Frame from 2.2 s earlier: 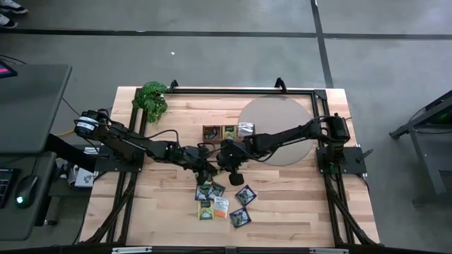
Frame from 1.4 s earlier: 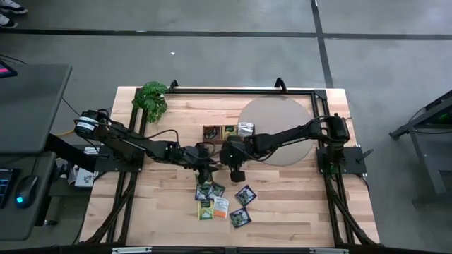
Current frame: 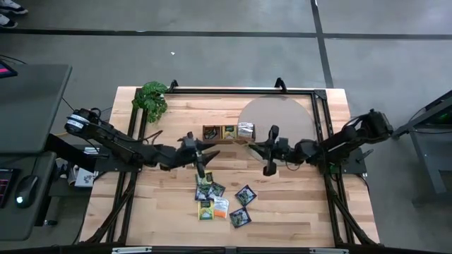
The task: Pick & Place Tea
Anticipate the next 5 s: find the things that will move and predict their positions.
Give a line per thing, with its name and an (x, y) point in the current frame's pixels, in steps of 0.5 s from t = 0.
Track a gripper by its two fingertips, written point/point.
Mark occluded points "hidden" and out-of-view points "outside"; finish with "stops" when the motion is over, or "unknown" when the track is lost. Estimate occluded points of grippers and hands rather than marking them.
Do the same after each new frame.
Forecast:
green and yellow tea packet: (243, 143) (238, 148) (236, 147) (236, 147) (237, 146) (237, 141) (238, 133) (235, 131) (231, 132) stops
robot's left gripper: (217, 144)/(220, 151) (225, 145)/(226, 153) (232, 146)/(234, 155) (232, 147)/(233, 151) (232, 148)/(232, 148) (232, 145)/(232, 145) (231, 131)/(231, 131) (229, 126)/(229, 126) (230, 128)/(230, 128) (230, 128)/(230, 129) (226, 126)/(229, 133)
robot's right gripper: (249, 145)/(249, 145) (241, 148)/(241, 148) (241, 149)/(241, 149) (240, 150)/(240, 150) (240, 151)/(240, 150) (242, 150)/(244, 139) (247, 152)/(250, 141) (247, 152)/(250, 142) (247, 152)/(250, 142) (247, 153)/(250, 143) (247, 156)/(249, 146)

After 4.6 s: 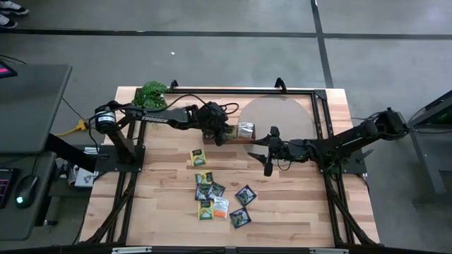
robot's left gripper: (229, 125)/(230, 128) (226, 131)/(228, 137) (208, 134)/(211, 139) (192, 140)/(195, 144) (189, 141)/(192, 145) (189, 141)/(193, 145) (190, 143)/(193, 147) (189, 147)/(193, 151) (189, 155)/(194, 159) (193, 158)/(199, 161) (195, 158)/(195, 159)
robot's right gripper: (247, 153)/(250, 143) (246, 157)/(248, 149) (227, 167)/(227, 167) (206, 166)/(206, 166) (204, 160)/(204, 160) (202, 161)/(202, 161) (203, 162)/(203, 162) (204, 166)/(204, 166) (203, 168)/(203, 168) stops

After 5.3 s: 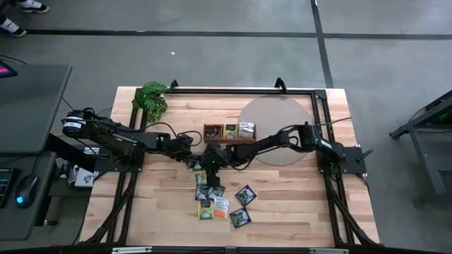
green and yellow tea packet: (198, 163) (198, 162) (205, 153) (213, 144) (223, 131) (232, 131) stops
robot's left gripper: (195, 158)/(195, 158) (196, 152)/(196, 152) (199, 148)/(199, 148) (207, 142)/(207, 142) (218, 130)/(218, 130) (229, 124)/(229, 124) stops
robot's right gripper: (202, 170)/(202, 170) (207, 168)/(207, 168) (219, 160)/(219, 160) (249, 156)/(249, 156) (254, 155)/(254, 155) stops

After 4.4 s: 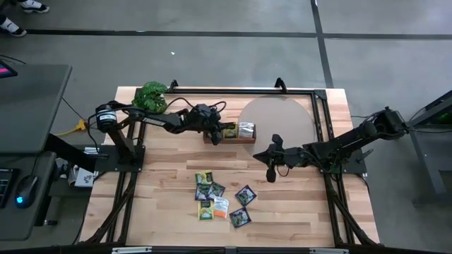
dark purple tea packet: (246, 195) (246, 195) (246, 195) (246, 195) (246, 195) (246, 195) (246, 195) (245, 195) (242, 184) (239, 174) (238, 170)
robot's left gripper: (227, 126)/(227, 126) (228, 125)/(228, 125) (226, 123)/(228, 127) (225, 119)/(227, 126) (228, 143)/(230, 151) (225, 160)/(228, 168) (224, 162)/(227, 169) (224, 161)/(227, 169) (223, 161)/(227, 168) (223, 163)/(228, 168) (226, 161)/(232, 163)
robot's right gripper: (253, 156)/(253, 156) (253, 157)/(253, 157) (253, 157)/(253, 157) (253, 161)/(253, 161) (256, 176)/(256, 176) (251, 188)/(251, 188) (251, 196)/(251, 196) (251, 198)/(251, 198) (247, 192)/(247, 192) (242, 177)/(242, 177) (240, 175)/(240, 175)

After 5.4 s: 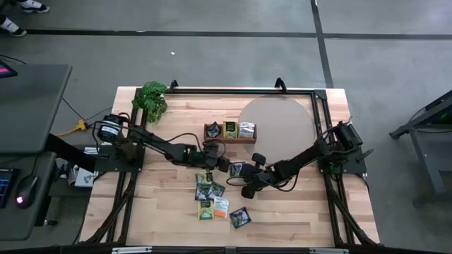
dark purple tea packet: (237, 169) (234, 169) (234, 169) (233, 168) (230, 166) (227, 164) (219, 156) (208, 147) (212, 134) stops
robot's left gripper: (225, 161)/(231, 163) (227, 165)/(233, 166) (227, 165)/(232, 166) (228, 166)/(228, 166) (228, 166)/(228, 166) (227, 161)/(227, 161) (211, 158)/(211, 158) (206, 145)/(206, 145) (206, 131)/(206, 131) (210, 126)/(210, 126) (211, 127)/(211, 127)

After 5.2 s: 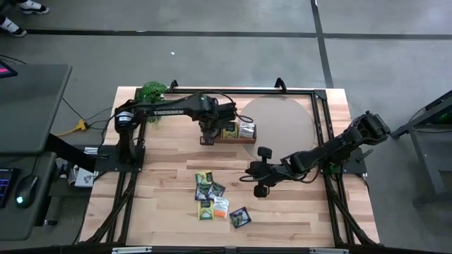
robot's left gripper: (210, 127)/(210, 127) (209, 126)/(209, 126) (210, 124)/(210, 126) (209, 117)/(209, 122) (204, 107)/(206, 111) (200, 115)/(202, 120) (199, 133)/(201, 137) (191, 130)/(194, 134) (193, 137)/(194, 141) stops
robot's right gripper: (245, 172)/(245, 171) (245, 172)/(246, 171) (246, 172)/(246, 172) (245, 170)/(245, 170) (239, 165)/(239, 165) (226, 155)/(226, 155) (224, 148)/(224, 148) (217, 144)/(217, 144) (219, 138)/(219, 138) stops

